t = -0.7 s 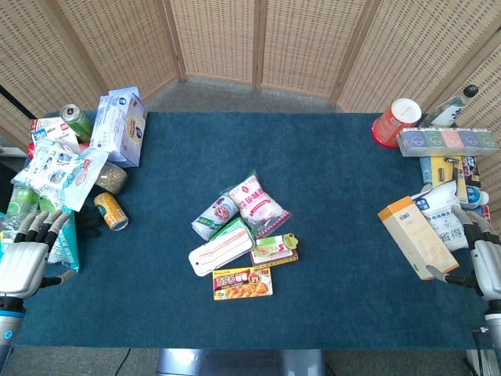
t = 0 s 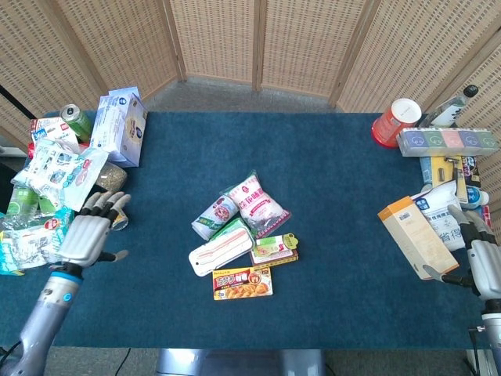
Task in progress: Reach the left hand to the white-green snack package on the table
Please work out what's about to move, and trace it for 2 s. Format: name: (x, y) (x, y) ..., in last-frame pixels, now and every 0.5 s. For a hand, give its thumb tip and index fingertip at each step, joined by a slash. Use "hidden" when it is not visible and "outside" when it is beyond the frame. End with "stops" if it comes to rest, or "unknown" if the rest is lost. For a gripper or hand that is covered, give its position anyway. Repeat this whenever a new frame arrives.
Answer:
white-green snack package: (214, 217) (214, 217) (211, 214) (205, 211) (205, 211)
left hand: (127, 253)/(129, 196) (188, 239)/(199, 187) (208, 232)/(222, 182) (198, 229)/(212, 182) (206, 230)/(220, 184)
right hand: (424, 266)/(449, 206) (428, 265)/(455, 205) stops

